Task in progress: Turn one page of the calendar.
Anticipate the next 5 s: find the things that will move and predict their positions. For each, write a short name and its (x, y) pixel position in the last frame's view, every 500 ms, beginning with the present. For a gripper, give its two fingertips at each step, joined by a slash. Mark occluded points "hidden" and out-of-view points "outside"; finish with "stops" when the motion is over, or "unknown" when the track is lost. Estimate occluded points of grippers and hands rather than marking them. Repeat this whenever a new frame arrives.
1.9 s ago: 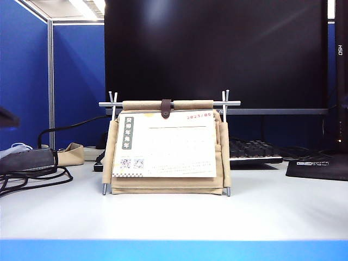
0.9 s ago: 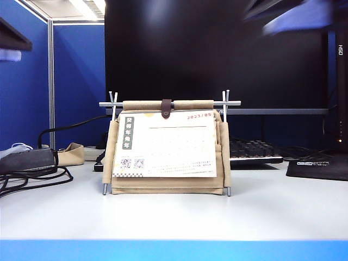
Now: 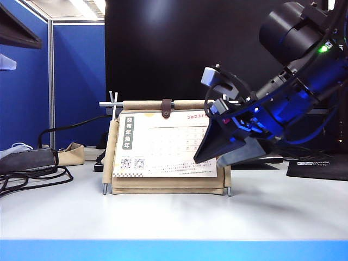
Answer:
May 2023 calendar page: (165, 145) (165, 145) (160, 145) (160, 144) (158, 141) (156, 140) (150, 125) (154, 105) (160, 84) (181, 77) (217, 80)
beige fabric calendar stand: (167, 148) (167, 148) (167, 148) (166, 148) (166, 148) (166, 148) (163, 147) (168, 148) (175, 148) (198, 146) (239, 145)
robot's left gripper: (16, 65)/(41, 45) (15, 69)/(40, 49) (15, 70)/(40, 49) (16, 70)/(41, 49) (15, 74)/(40, 54) (15, 74)/(40, 54) (15, 75)/(40, 55) (13, 75)/(39, 55) (13, 79)/(38, 60) (13, 80)/(38, 61) (12, 87)/(38, 68)
robot's right gripper: (193, 161)/(216, 167) (192, 156)/(215, 159) (181, 166)/(203, 172) (174, 174)/(196, 182) (170, 160)/(188, 169) (176, 165)/(178, 166) (169, 137)/(171, 139) (171, 70)/(172, 72) (175, 32)/(175, 32) (199, 35)/(199, 36) (225, 43)/(226, 43)

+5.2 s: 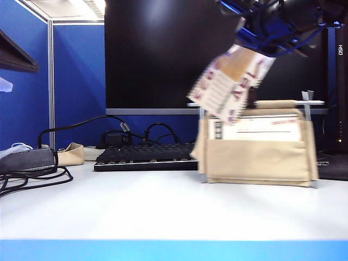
May 2023 calendar page: (232, 82) (252, 84) (192, 53) (210, 62) (213, 72) (208, 73) (204, 73) (204, 73) (206, 71) (216, 63) (218, 61)
beige fabric calendar stand: (256, 144) (289, 134) (186, 128) (232, 134) (234, 145) (228, 147) (223, 147) (223, 147) (223, 148) (232, 148) (230, 148)
robot's left gripper: (12, 87)/(38, 68) (11, 91)/(37, 73) (11, 92)/(36, 75) (11, 92)/(36, 74) (21, 75)/(45, 55) (106, 89)/(141, 70) (166, 79)/(201, 59) (168, 82)/(202, 71) (184, 83)/(190, 82) (191, 63)/(192, 63) (191, 55)/(193, 55)
robot's right gripper: (237, 41)/(237, 41) (252, 46)/(253, 46) (215, 7)/(216, 8) (227, 22)/(227, 22) (234, 33)/(234, 34) (227, 31)/(227, 32) (223, 31)/(224, 31) (222, 30)/(222, 31) (220, 30)/(220, 30) (212, 20)/(223, 38) (213, 29)/(227, 47)

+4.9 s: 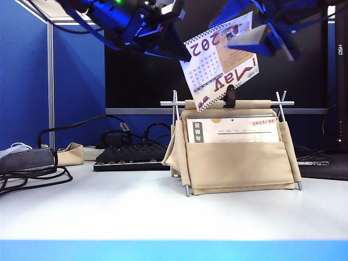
May 2023 calendar page: (219, 60) (210, 63) (207, 68) (201, 77) (194, 87) (186, 96) (183, 96) (183, 89) stops
beige fabric calendar stand: (232, 148) (217, 147) stops
robot's left gripper: (192, 56)/(193, 56) (172, 41)/(174, 41) (185, 74)/(193, 73) (168, 67)/(190, 65) (175, 53)/(197, 50) (194, 51)/(215, 47) (182, 45)/(210, 41) outside (96, 0)/outside outside outside
robot's right gripper: (211, 26)/(225, 45) (236, 42)/(253, 57) (239, 70)/(257, 84) (238, 69)/(256, 84) (226, 32)/(242, 48) (220, 29)/(236, 46) outside outside outside (176, 8)/(183, 15) (168, 54)/(174, 57)

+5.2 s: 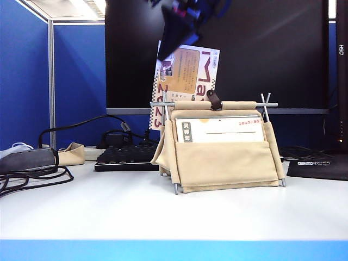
May 2023 calendar page: (183, 89) (188, 88) (191, 82) (184, 78) (183, 90) (200, 100) (209, 111) hidden hidden hidden hidden
beige fabric calendar stand: (218, 147) (220, 147) (216, 146) (200, 145) (193, 147) (194, 149) (199, 150) stops
robot's left gripper: outside (15, 7)/outside outside (22, 5)/outside outside outside outside outside (13, 2)/outside (33, 96)/(37, 94) (22, 156)/(26, 155)
robot's right gripper: (161, 59)/(167, 61) (163, 64)/(164, 64) (176, 61)/(176, 61) (177, 34)/(178, 34) (183, 75)/(183, 75) (222, 83)/(222, 83) (219, 123)/(231, 129) (218, 70)/(231, 77) outside/(266, 3) (317, 56)/(317, 56) (340, 143)/(341, 143)

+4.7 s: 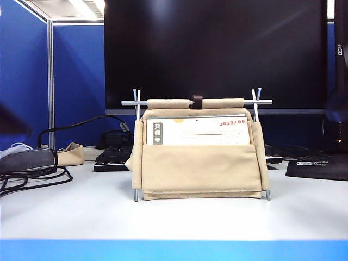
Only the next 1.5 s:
robot's left gripper: (31, 125)/(36, 123) (13, 173)/(15, 173) outside outside
robot's right gripper: (329, 102)/(330, 103) (342, 149)/(342, 149) (347, 161)/(347, 161) (347, 162)/(347, 162)

